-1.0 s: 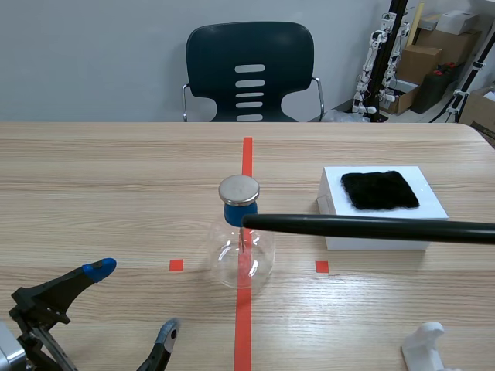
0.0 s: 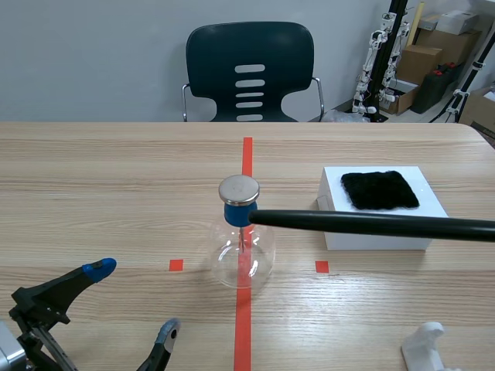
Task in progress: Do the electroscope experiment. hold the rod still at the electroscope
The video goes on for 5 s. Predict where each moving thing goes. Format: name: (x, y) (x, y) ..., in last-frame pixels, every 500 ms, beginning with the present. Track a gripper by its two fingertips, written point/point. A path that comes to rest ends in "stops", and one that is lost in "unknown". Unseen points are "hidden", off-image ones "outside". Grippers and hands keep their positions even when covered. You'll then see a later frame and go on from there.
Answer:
black rubber rod: (382, 224) (402, 148) (391, 107) (380, 121) (369, 135) (362, 143) stops
robot's right gripper: outside outside outside (454, 99)/(457, 87) (444, 129)/(446, 119) stops

